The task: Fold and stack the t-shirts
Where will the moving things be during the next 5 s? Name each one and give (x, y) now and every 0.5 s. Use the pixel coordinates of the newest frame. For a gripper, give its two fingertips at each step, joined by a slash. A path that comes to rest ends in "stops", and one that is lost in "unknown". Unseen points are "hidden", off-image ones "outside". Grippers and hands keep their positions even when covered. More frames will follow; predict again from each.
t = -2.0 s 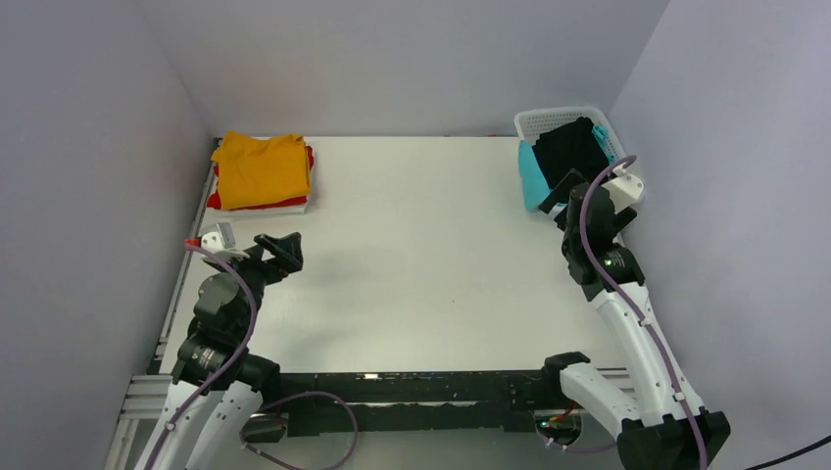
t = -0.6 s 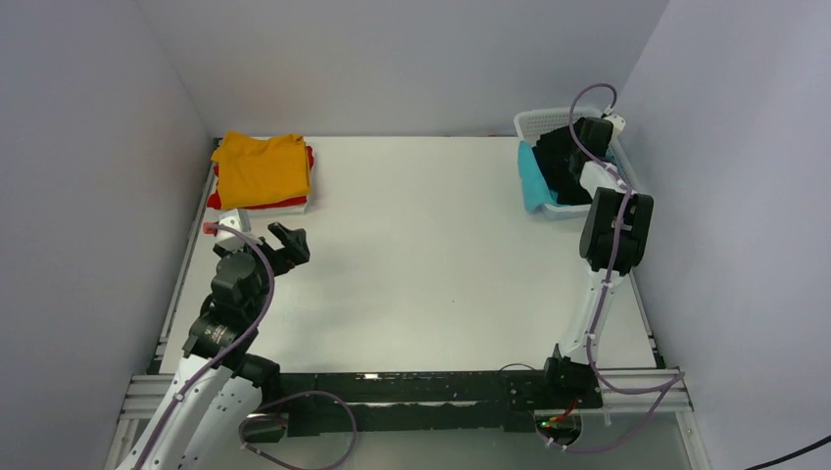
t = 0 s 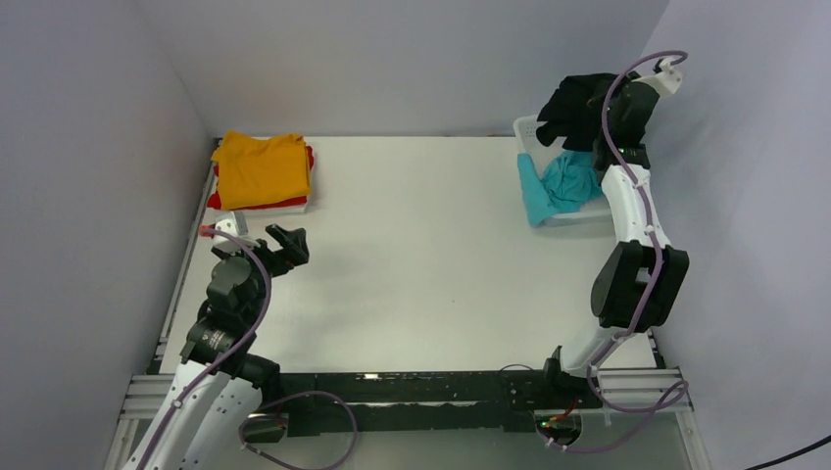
black t-shirt: (579, 113) (529, 113) (414, 268) (412, 271) (411, 271) (408, 271) (408, 271) (392, 222) (386, 164) (409, 222) (408, 247)
robot's left gripper: (266, 240)/(302, 229) (271, 242)/(305, 231) (286, 252)/(319, 240) (331, 272)/(359, 263) (365, 272)/(368, 271) (363, 261)/(363, 261) (357, 264)/(357, 264) (342, 189)/(342, 189) (335, 86)/(335, 86) (355, 287)/(382, 289) (315, 252)/(347, 240)
robot's right gripper: (603, 85)/(604, 86) (519, 85)/(521, 85) (430, 206)/(465, 208) (455, 259)/(490, 261) (460, 271)/(493, 274) (455, 267)/(483, 271) (457, 266)/(458, 266) (481, 188)/(482, 188) (498, 103)/(499, 103) (508, 242)/(541, 248) (475, 253)/(511, 260)

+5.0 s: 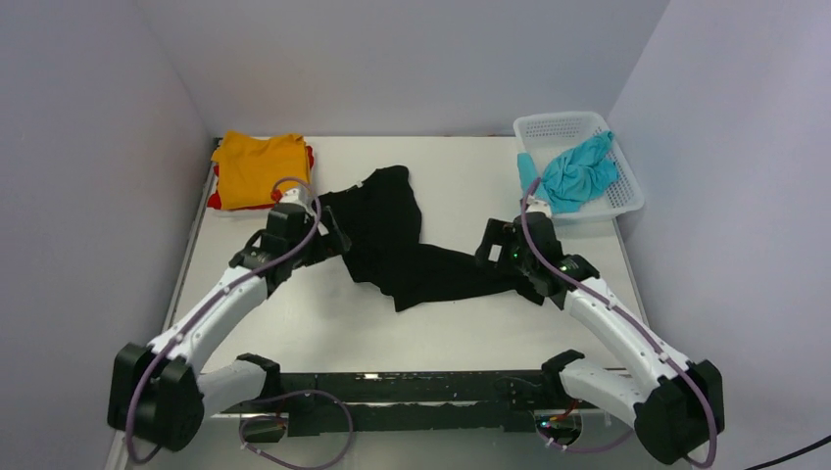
black t-shirt: (408, 247) (408, 247) (408, 247) (418, 249) (430, 252) (438, 247) (436, 235) (407, 234) (397, 238) (416, 249) (421, 249)
robot's left gripper: (316, 252)/(348, 241) (300, 238)/(328, 221) (298, 241)/(325, 223) (302, 244)/(329, 227) (336, 264)/(358, 253) (355, 262)/(355, 262) (306, 174)/(306, 174) (217, 157)/(217, 157) (307, 138)/(309, 138) (311, 189)/(344, 179) (358, 267)/(389, 267)
robot's right gripper: (476, 253)/(512, 259) (383, 308)/(414, 296) (400, 299)/(409, 296) (453, 284)/(454, 284) (482, 286)/(483, 286) (491, 265)/(492, 265) (520, 200)/(522, 200) (520, 172)/(521, 171) (474, 179)/(476, 179) (441, 206)/(475, 202) (487, 220)/(523, 232)

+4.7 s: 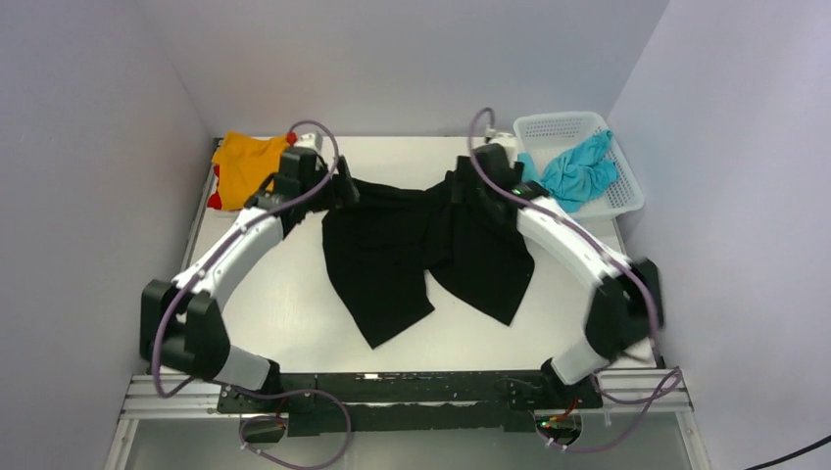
black t-shirt: (422, 252) (421, 247) (419, 243) (418, 239) (418, 239) (418, 239) (418, 239) (418, 239) (418, 239) (417, 234) (404, 229)
robot's left gripper: (323, 201)/(357, 193) (372, 291)/(402, 291) (352, 273)/(379, 260) (320, 273)/(350, 260) (291, 312)/(324, 294) (312, 306)/(331, 295) (325, 296)/(325, 296) (317, 284)/(317, 284) (314, 285)/(314, 285) (315, 281)/(315, 281) (282, 202)/(282, 202)
robot's right gripper: (461, 191)/(499, 195) (480, 251)/(515, 262) (468, 272)/(500, 285) (488, 262)/(519, 276) (508, 261)/(541, 276) (515, 263)/(548, 281) (524, 275)/(557, 295) (520, 300)/(548, 318) (521, 303)/(541, 315) (523, 298)/(524, 298) (542, 217)/(543, 217)

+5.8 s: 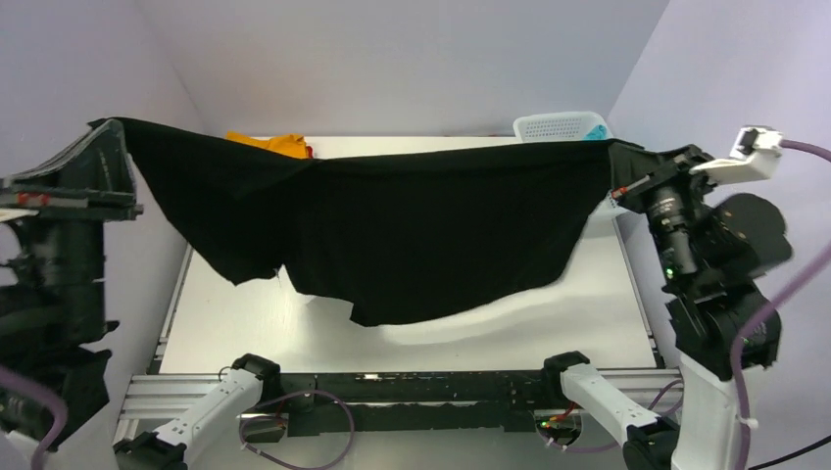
black t-shirt: (374, 222) (356, 240) (368, 257) (420, 285) (417, 267) (417, 260) (417, 261) (417, 261) (417, 261) (417, 250) (418, 238)
robot's left gripper: (113, 114)/(113, 114) outside (157, 25)/(157, 25) (316, 143)/(316, 143) (325, 139)/(325, 139) (326, 119)/(327, 119) (322, 113)/(354, 111) (332, 147)/(363, 142) (333, 231)/(363, 223) (336, 209)/(364, 199) (344, 187)/(372, 179)
robot's right gripper: (616, 143)/(617, 143) (654, 162)/(654, 162) (610, 119)/(611, 119) (530, 183)/(531, 183) (514, 188)/(515, 188) (516, 163)/(517, 164) (494, 148)/(525, 155) (475, 157)/(509, 161) (456, 217)/(489, 219) (460, 224)/(493, 231) (457, 222)/(490, 227)

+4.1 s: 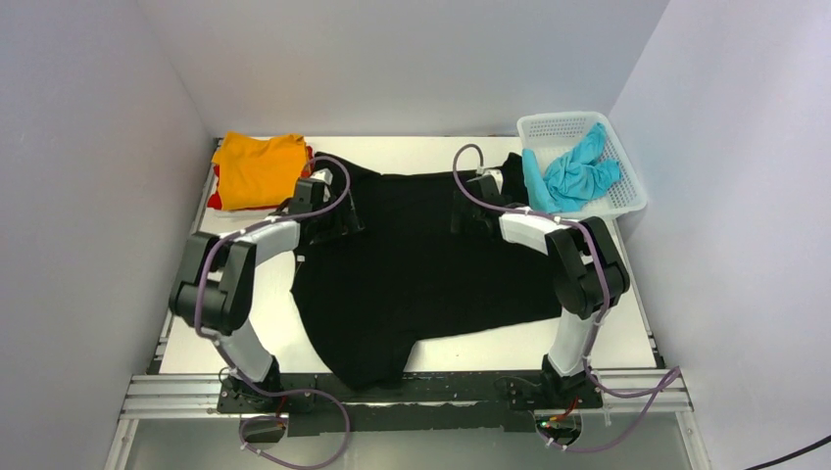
black t-shirt: (417, 261) (418, 247) stops
robot's left gripper: (333, 234)/(362, 226) (338, 201)/(366, 191) (344, 190)/(372, 184) (330, 243)/(362, 238) (323, 279)/(351, 266) (322, 274)/(350, 260) (319, 276)/(348, 262) (314, 274)/(346, 262) (335, 321)/(368, 319) (331, 357)/(357, 360) (341, 353)/(341, 353)
robot's right gripper: (457, 226)/(491, 229) (460, 222)/(492, 229) (454, 225)/(487, 227) (387, 317)/(389, 277) (375, 336)/(354, 308) (373, 337)/(372, 335) (389, 348)/(373, 325) (398, 286)/(415, 249) (466, 234)/(502, 240) (483, 237)/(518, 249) (494, 250)/(530, 264)

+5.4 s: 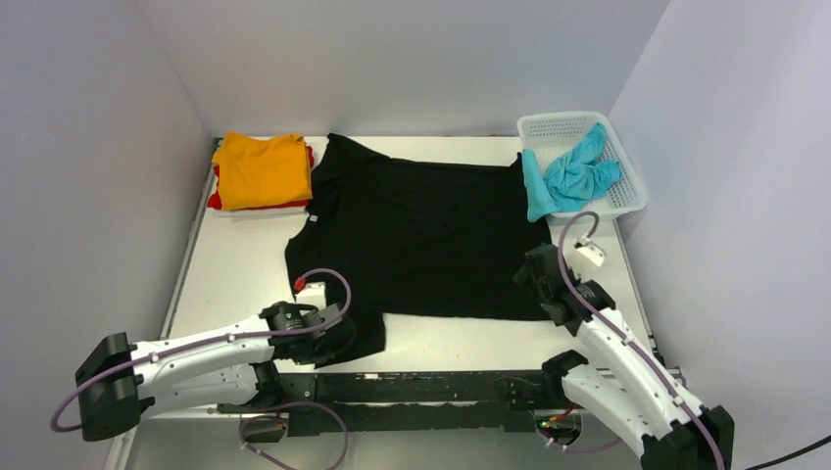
black t-shirt: (417, 243) (417, 243) (417, 243) (416, 246) (415, 249) (416, 244) (419, 231) (419, 226) (418, 221) stops
robot's left gripper: (318, 354)/(318, 354) (329, 351)/(329, 351) (334, 348)/(334, 348) (333, 356)/(333, 356) (327, 377)/(327, 377) (351, 317)/(351, 317) (336, 239)/(336, 239) (329, 201)/(329, 201) (331, 185)/(331, 185) (313, 167)/(347, 167) (335, 214)/(364, 210)
robot's right gripper: (528, 275)/(560, 300) (538, 304)/(558, 329) (533, 305)/(545, 318) (538, 311)/(538, 311) (538, 319)/(539, 319) (532, 298)/(532, 299) (528, 271)/(529, 271) (533, 253)/(534, 253) (533, 239)/(533, 240) (516, 220)/(545, 240) (462, 239)/(494, 250)

